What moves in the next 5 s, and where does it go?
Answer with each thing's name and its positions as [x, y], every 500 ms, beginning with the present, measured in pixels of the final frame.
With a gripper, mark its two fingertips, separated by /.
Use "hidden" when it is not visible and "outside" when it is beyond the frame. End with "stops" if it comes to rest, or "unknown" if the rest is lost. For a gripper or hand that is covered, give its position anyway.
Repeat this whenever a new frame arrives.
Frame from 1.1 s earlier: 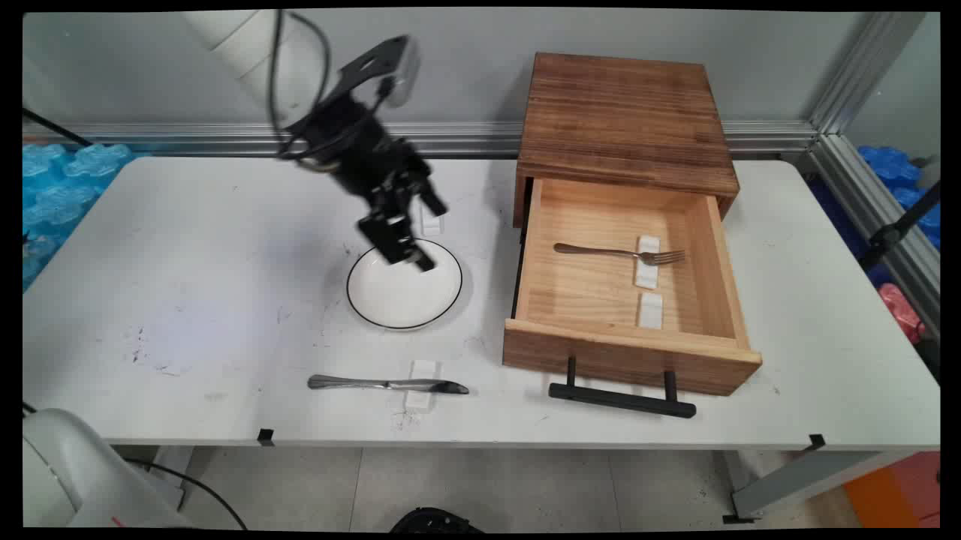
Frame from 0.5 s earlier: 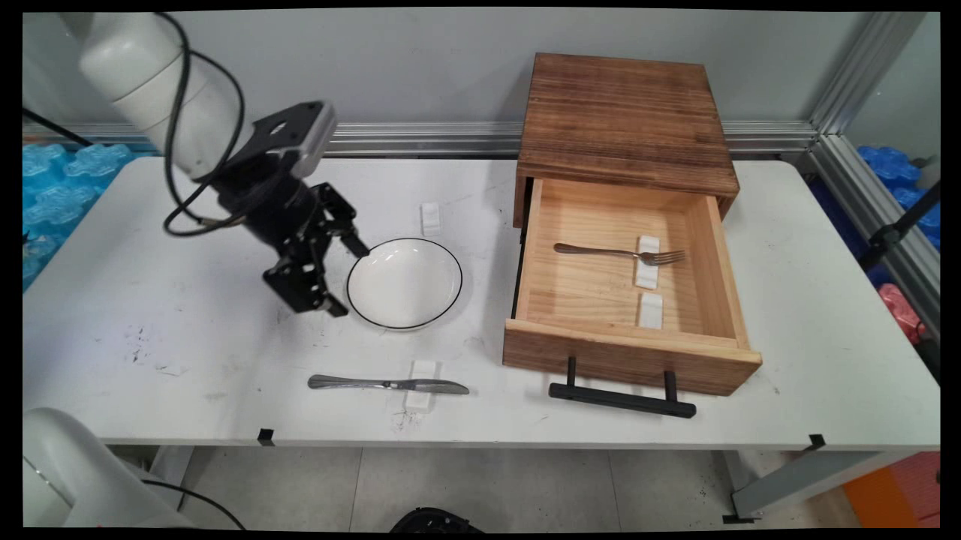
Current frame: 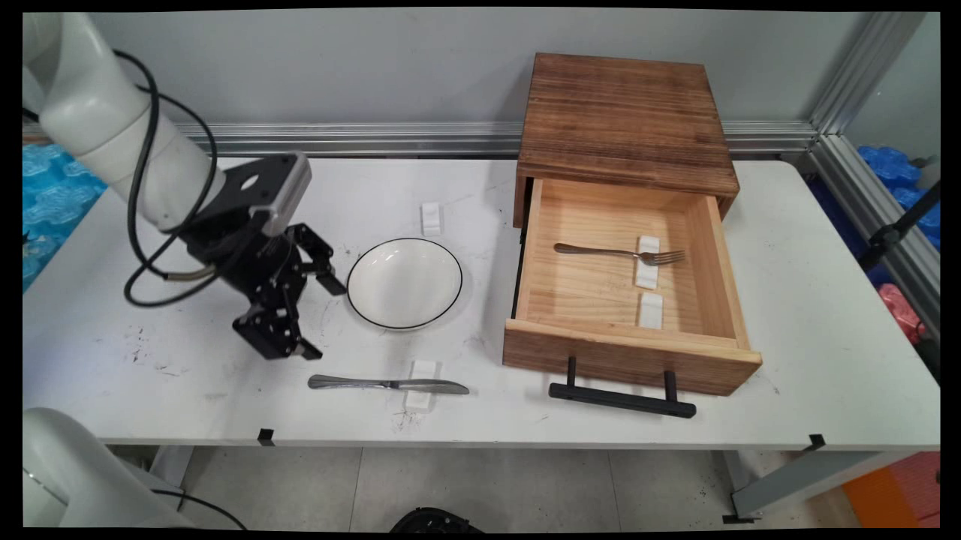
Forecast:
silver table knife: [389, 386] [389, 386] [389, 386] [389, 386] [389, 386] [389, 386] [389, 386] [386, 388] [381, 381] [379, 358] [396, 306]
black robot gripper: [318, 357]/[344, 293] [336, 374]/[357, 310] [354, 391]/[371, 328] [370, 405]/[383, 342] [377, 406]/[391, 344] [378, 410]/[391, 348] [374, 409]/[385, 358] [376, 394]/[379, 383] [370, 387]/[373, 377] [367, 365]/[371, 354] [390, 313]/[394, 302]

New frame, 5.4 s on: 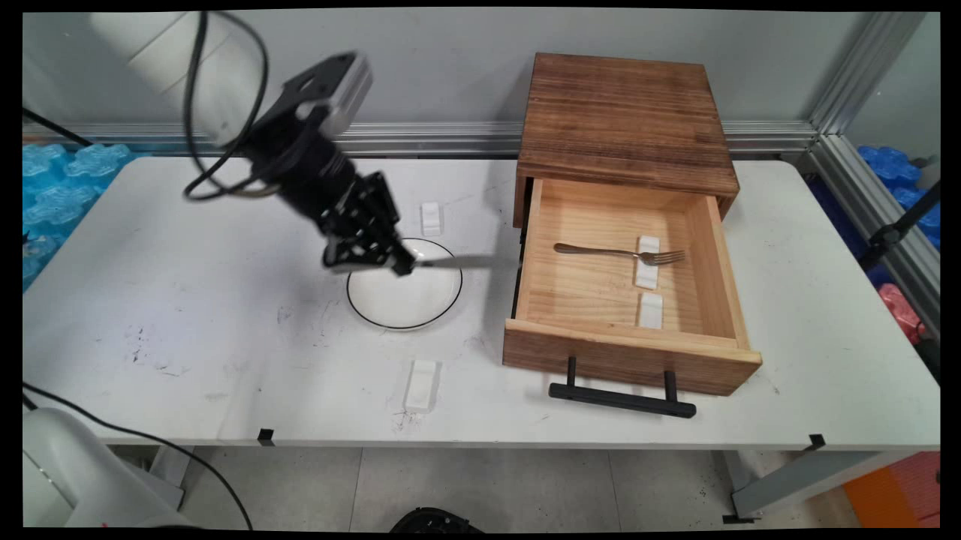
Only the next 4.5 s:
silver table knife: [410, 264] [508, 238] [605, 212] [640, 233] [646, 257] [640, 277] [635, 289] [630, 301] [627, 307] [627, 309]
black robot gripper: [408, 272]/[413, 261] [495, 247]/[499, 236] [583, 222]/[586, 212] [619, 241]/[621, 231] [626, 262]/[628, 252] [621, 281]/[622, 271] [616, 293]/[617, 283] [610, 305]/[612, 295] [608, 312]/[610, 301] [608, 314]/[610, 303]

